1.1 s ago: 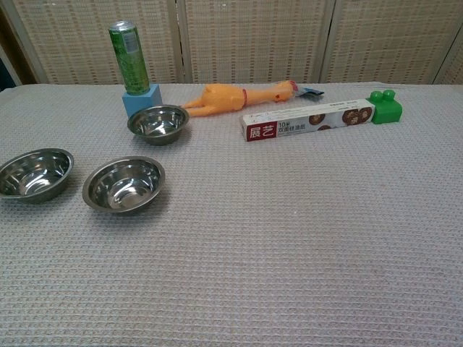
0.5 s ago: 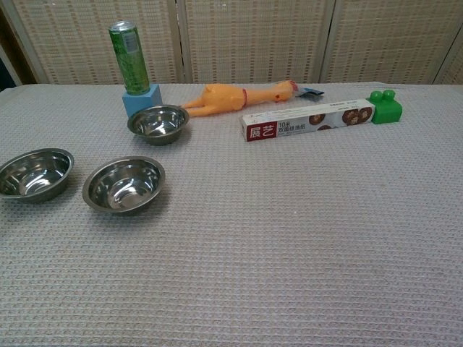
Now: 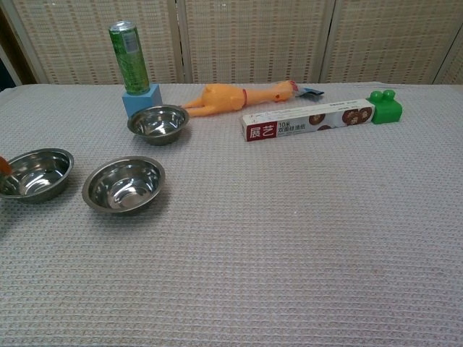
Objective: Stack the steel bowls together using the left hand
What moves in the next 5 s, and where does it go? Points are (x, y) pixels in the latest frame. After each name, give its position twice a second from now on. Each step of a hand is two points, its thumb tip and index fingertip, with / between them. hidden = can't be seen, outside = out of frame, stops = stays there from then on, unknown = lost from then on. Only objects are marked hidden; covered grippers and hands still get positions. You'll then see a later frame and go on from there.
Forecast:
steel bowl: (35, 176) (36, 174) (45, 159) (81, 128) (134, 109) (159, 123) stops
steel bowl: (124, 185) (124, 185) (124, 185) (124, 185) (124, 185) (124, 185) (124, 185) (124, 185) (126, 183) (136, 178) (145, 168)
robot hand with orange fingertips: (0, 213)/(11, 173) (8, 201)/(18, 184) (27, 182)/(26, 177) (64, 150)/(63, 144) (119, 123)/(123, 114) (140, 128)/(161, 102) (134, 148)/(160, 101) (47, 231)/(85, 171) (75, 235)/(101, 201) (103, 214)/(117, 193) (123, 190)/(124, 185)

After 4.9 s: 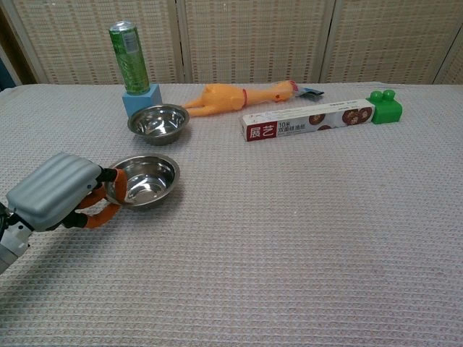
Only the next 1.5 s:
steel bowl: (141, 181) (158, 124) (168, 113) (161, 121)
robot hand with orange fingertips: (120, 205)/(120, 200) (137, 142)/(137, 137) (149, 121)/(152, 114) (143, 128)/(156, 113)

